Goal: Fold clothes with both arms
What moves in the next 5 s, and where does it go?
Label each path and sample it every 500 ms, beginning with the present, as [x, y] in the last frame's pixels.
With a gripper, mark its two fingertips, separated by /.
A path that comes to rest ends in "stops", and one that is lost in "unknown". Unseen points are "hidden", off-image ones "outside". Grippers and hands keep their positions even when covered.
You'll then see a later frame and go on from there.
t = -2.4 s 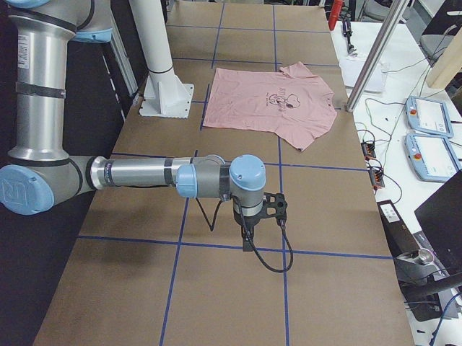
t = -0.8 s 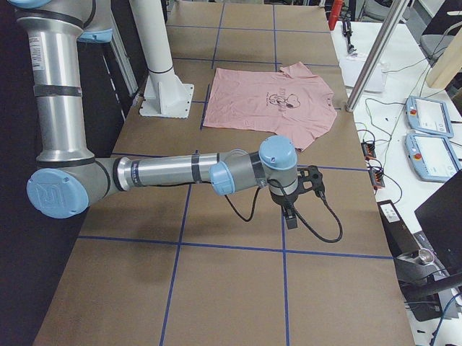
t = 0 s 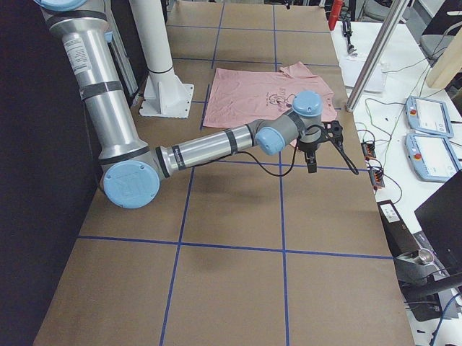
robot's right gripper: [307, 152]/[311, 172] [315, 140]/[315, 156] [309, 141]/[309, 153] [304, 140]/[304, 150] [305, 143]/[304, 151] [304, 145]/[304, 152] [304, 148]/[304, 148] [306, 131]/[306, 132] [302, 112]/[302, 112] [300, 107]/[300, 107] [304, 102]/[303, 108]

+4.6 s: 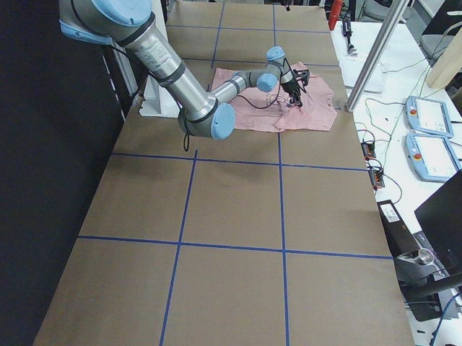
robot's left gripper: [296, 6]/[289, 12] [295, 9]/[288, 15] [294, 21]/[289, 27] [295, 40]/[293, 45] [296, 59]/[296, 63] [298, 63]/[298, 67] [299, 63]/[299, 66] [300, 65]/[300, 65] [303, 66]/[303, 66] [299, 77]/[299, 77] [298, 75]/[298, 80]
robot's right gripper: [301, 106]/[301, 107] [305, 101]/[303, 109] [315, 105]/[317, 117] [324, 122]/[330, 138] [322, 125]/[329, 142] [322, 126]/[329, 143] [321, 126]/[328, 143] [321, 126]/[328, 143] [320, 127]/[327, 144] [319, 127]/[326, 144] [313, 119]/[318, 135]

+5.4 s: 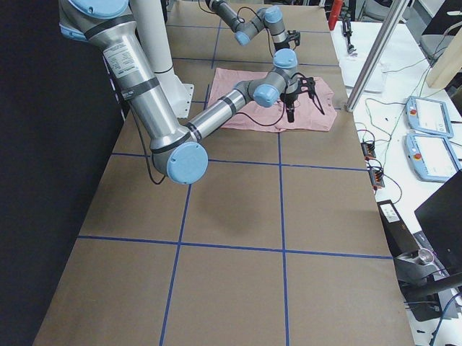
robot's left gripper: [289, 65]/[288, 73] [262, 60]/[260, 67] [230, 62]/[229, 68] [218, 67]/[218, 71] [217, 69]/[217, 72] stops
robot's right gripper: [289, 106]/[290, 122] [242, 95]/[239, 109] [218, 98]/[214, 112] [214, 99]/[210, 112] [214, 98]/[210, 112] [214, 98]/[210, 112] [214, 99]/[210, 112] [212, 103]/[207, 115] [207, 115]/[203, 123] [208, 119]/[204, 126] [208, 123]/[207, 125]

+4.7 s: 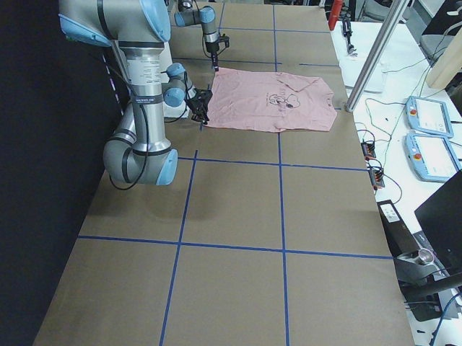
pink T-shirt: [269, 101] [269, 100] [269, 100] [262, 97] [246, 93] [255, 97] [265, 101] stops
robot's left gripper: [217, 72]/[217, 72] [217, 73]/[217, 73] [217, 71]/[217, 71] [211, 53]/[211, 53] [211, 26]/[211, 27] [242, 33]/[242, 33] [267, 45]/[267, 45] [277, 58]/[277, 58] [282, 64]/[282, 64] [285, 67]/[285, 68] [280, 56]/[278, 63]
robot's right gripper: [208, 121]/[206, 125] [208, 124]/[207, 125] [208, 121]/[208, 122] [202, 101]/[202, 101] [197, 87]/[197, 87] [222, 85]/[222, 85] [260, 102]/[260, 102] [285, 115]/[285, 115] [292, 124]/[292, 124] [293, 125]/[292, 127] [294, 118]/[295, 127]

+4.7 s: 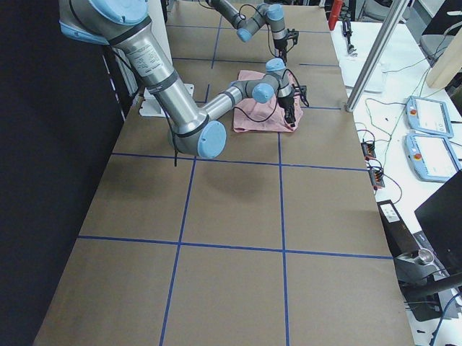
pink T-shirt: [267, 102] [267, 102] [267, 102] [267, 102] [267, 102] [267, 101] [270, 99] [279, 93] [288, 86] stops
robot's left gripper: [285, 64]/[284, 68] [273, 50]/[270, 58] [252, 62]/[251, 66] [245, 71]/[245, 75] [243, 73]/[243, 76] [243, 74]/[243, 74] [261, 65]/[261, 65] [294, 64]/[294, 64] [308, 58]/[308, 58] [306, 52]/[304, 59] [304, 49]/[301, 58]
robot's right gripper: [294, 123]/[293, 127] [293, 115]/[294, 127] [292, 114]/[294, 127] [291, 115]/[294, 128] [291, 116]/[294, 128] [291, 115]/[294, 128] [292, 116]/[294, 128] [292, 116]/[294, 129] [292, 116]/[294, 129] [296, 107]/[295, 118] [297, 100]/[295, 107]

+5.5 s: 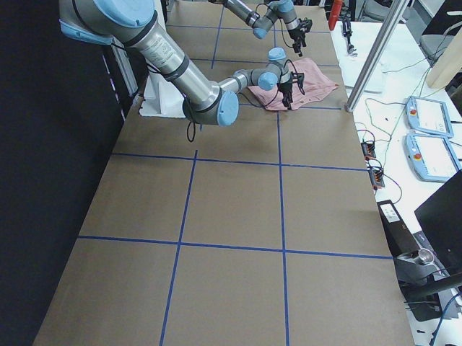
pink T-shirt: [291, 84] [291, 84] [291, 84] [291, 84] [291, 86] [288, 90] [280, 99] [276, 103] stops
robot's right gripper: [291, 103]/[290, 109] [289, 107]/[288, 112] [288, 108]/[287, 111] [287, 109]/[286, 110] [286, 108]/[286, 108] [278, 112]/[278, 112] [256, 118]/[256, 118] [248, 118]/[248, 122] [244, 108]/[245, 118] [240, 107]/[242, 112] [238, 112]/[240, 114]

